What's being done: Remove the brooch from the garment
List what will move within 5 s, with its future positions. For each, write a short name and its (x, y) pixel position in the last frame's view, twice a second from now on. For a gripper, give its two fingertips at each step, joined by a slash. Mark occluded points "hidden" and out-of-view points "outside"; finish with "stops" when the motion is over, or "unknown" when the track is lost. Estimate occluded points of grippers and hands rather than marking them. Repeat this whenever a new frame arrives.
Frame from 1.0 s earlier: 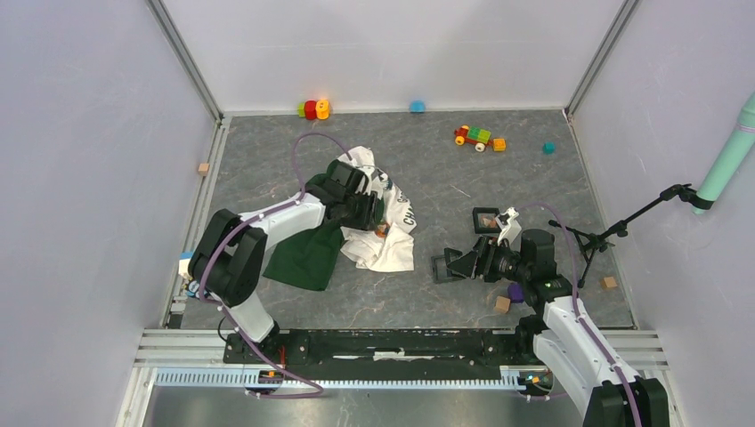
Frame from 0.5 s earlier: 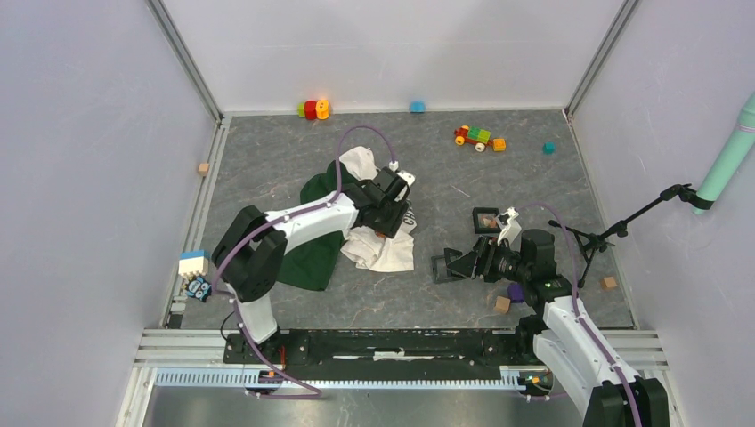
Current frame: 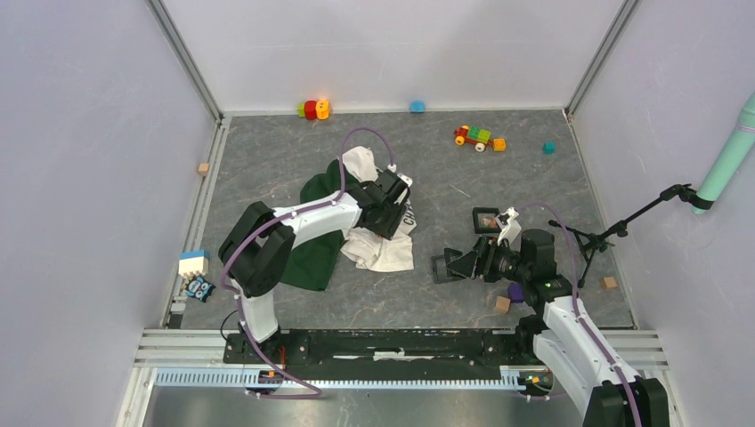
small orange brooch: hidden (381, 232) (381, 232) hidden hidden hidden hidden hidden hidden hidden (434, 269)
robot's left gripper: (372, 224)/(388, 233) (369, 219)/(382, 225) (374, 226)/(386, 232) (373, 228)/(390, 237) (376, 228)/(388, 234) (389, 240)/(400, 248) (417, 250)/(426, 259) (426, 260)/(433, 270) (426, 261)/(434, 271) (426, 259)/(437, 273) (419, 261)/(426, 269)

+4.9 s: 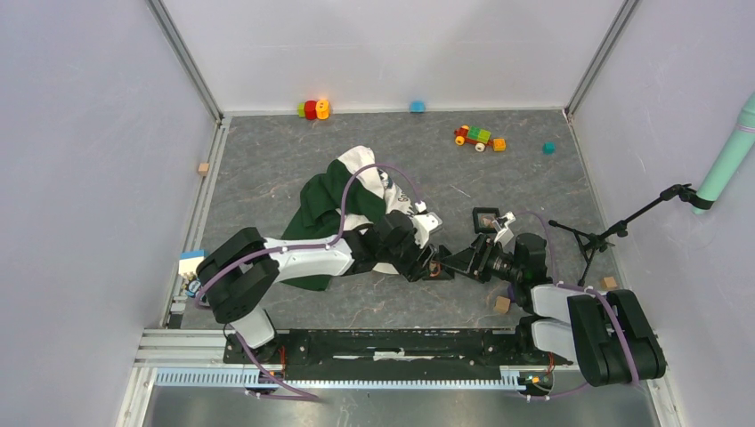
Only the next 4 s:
small orange brooch: (434, 269) (433, 269) (436, 268) (448, 258) hidden (479, 247) stops
small black square box: (438, 267) (438, 268) (439, 267) (450, 257) (471, 248) (480, 245) stops
robot's left gripper: (418, 259)/(429, 272) (418, 271)/(419, 273) (430, 268)/(431, 269) (425, 266)/(430, 271) (397, 255)/(405, 260) (347, 227)/(375, 237) (279, 212)/(312, 210) (262, 216)/(292, 212) (268, 205)/(298, 202)
robot's right gripper: (443, 261)/(452, 266) (443, 261)/(452, 267) (443, 261)/(452, 267) (449, 252)/(461, 256) (471, 244)/(490, 247) (477, 233)/(506, 236) (498, 227)/(530, 229) (510, 210)/(545, 212) (506, 207)/(541, 207)

